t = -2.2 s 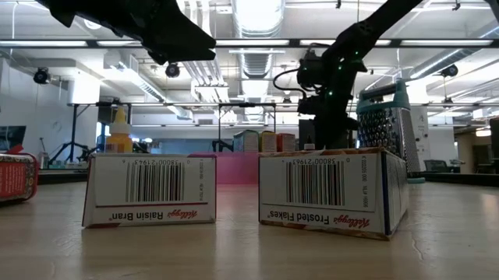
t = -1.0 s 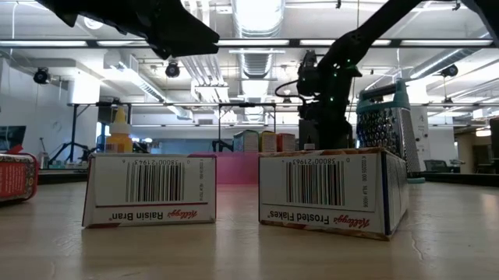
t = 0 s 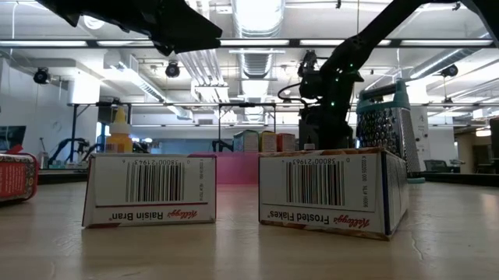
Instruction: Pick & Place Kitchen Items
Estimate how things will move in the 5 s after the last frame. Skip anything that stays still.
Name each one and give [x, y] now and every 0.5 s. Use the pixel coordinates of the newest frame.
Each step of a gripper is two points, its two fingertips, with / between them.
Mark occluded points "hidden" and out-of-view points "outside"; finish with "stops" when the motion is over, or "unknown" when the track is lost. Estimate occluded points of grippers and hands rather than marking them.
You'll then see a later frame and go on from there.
robot's left gripper: [219, 45]/[221, 34] [219, 45]/[221, 34] [219, 45]/[221, 34] [219, 45]/[221, 34] [219, 45]/[221, 35] [219, 45]/[220, 35] [219, 46]/[220, 36] [211, 57]/[213, 46] [200, 57]/[200, 44] stops
robot's right gripper: [322, 160]/[324, 160] [322, 174]/[324, 175] [321, 173]/[324, 173] [319, 166]/[324, 167] [319, 147]/[324, 148] [320, 104]/[323, 107] [301, 80]/[309, 86] [281, 126]/[300, 133] [275, 167]/[293, 171] [273, 190]/[290, 191] [281, 195]/[290, 195]

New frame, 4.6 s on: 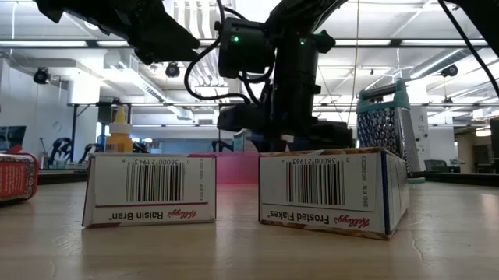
robot's left gripper: [198, 58]/[199, 46] [198, 59]/[198, 46] [196, 62]/[195, 50] [198, 24]/[194, 4] outside outside outside outside stops
robot's right gripper: [273, 190]/[291, 191] [283, 195]/[289, 195] [289, 172]/[295, 172] [250, 49]/[253, 52] outside outside outside outside outside outside outside

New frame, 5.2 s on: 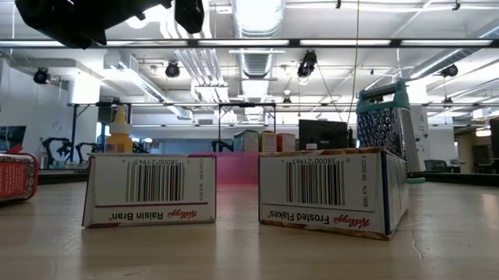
small red sauce bottle: hidden hidden [172, 29] [168, 40] [191, 43] [211, 36] [217, 33] [218, 31] stops
robot's left gripper: outside outside [191, 48]/[187, 40] [184, 62]/[180, 54] [205, 69]/[201, 60] [228, 64]/[225, 56] [236, 52]/[233, 44] stops
robot's right gripper: outside outside outside outside outside/[228, 17] [233, 9]/[237, 26] [233, 9]/[237, 24] [232, 9]/[234, 20] [230, 1]/[234, 21] [223, 13]/[227, 28] [223, 13]/[226, 25]

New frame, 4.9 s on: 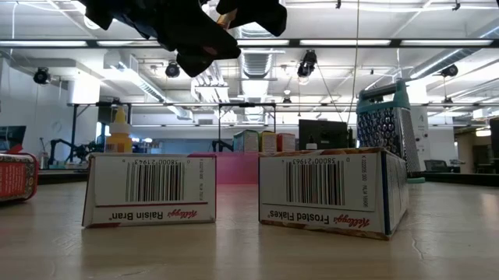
small red sauce bottle: [220, 30] [220, 30] [252, 43] [296, 57] [302, 72] [316, 86] [329, 114] [333, 131] [328, 135] stops
robot's left gripper: [237, 53]/[234, 45] [237, 53]/[234, 45] [238, 58]/[231, 39] [216, 65]/[217, 54] [203, 49]/[204, 34] [201, 46]/[201, 29] [201, 45]/[202, 27] [201, 43]/[202, 26] [203, 36]/[203, 19] stops
robot's right gripper: [223, 12]/[226, 25] [224, 15]/[226, 23] [245, 21]/[246, 29] [296, 40]/[297, 48] [302, 57]/[304, 62] [314, 78]/[316, 80] [325, 102]/[329, 103] [331, 133]/[334, 133] [325, 129]/[328, 130] [318, 120]/[320, 121] [330, 132]/[330, 132]

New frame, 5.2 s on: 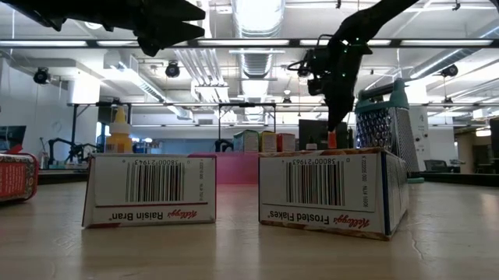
small red sauce bottle: [331, 137] [330, 142] [331, 150] hidden hidden hidden hidden hidden hidden hidden hidden
robot's left gripper: [204, 33]/[205, 16] [204, 35]/[205, 19] [204, 37]/[205, 21] [204, 37]/[205, 21] [204, 37]/[205, 22] [204, 37]/[205, 22] [204, 39]/[206, 24] [204, 40]/[206, 26] [204, 40]/[206, 26] [204, 41]/[206, 27] [201, 53]/[203, 40]
robot's right gripper: [329, 131]/[330, 132] [328, 137]/[329, 138] [329, 145]/[329, 146] [330, 152]/[330, 153] [330, 161]/[331, 162] [328, 168]/[329, 169] [328, 165]/[330, 167] [321, 136]/[322, 138] [309, 88]/[309, 90] [310, 34]/[310, 36] outside

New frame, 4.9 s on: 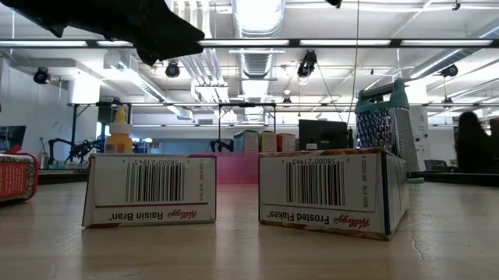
robot's left gripper: [202, 50]/[204, 38] [199, 61]/[200, 49] [194, 74]/[196, 60] [192, 79]/[193, 65] [186, 93]/[188, 79] [187, 91]/[189, 76] [187, 91]/[189, 75] [187, 91]/[190, 75] [189, 88]/[191, 71] [188, 89]/[191, 69] [178, 64]/[176, 22]
robot's right gripper: outside outside [430, 29]/[430, 29] outside/[493, 33] outside outside outside outside outside outside [360, 64]/[347, 58]

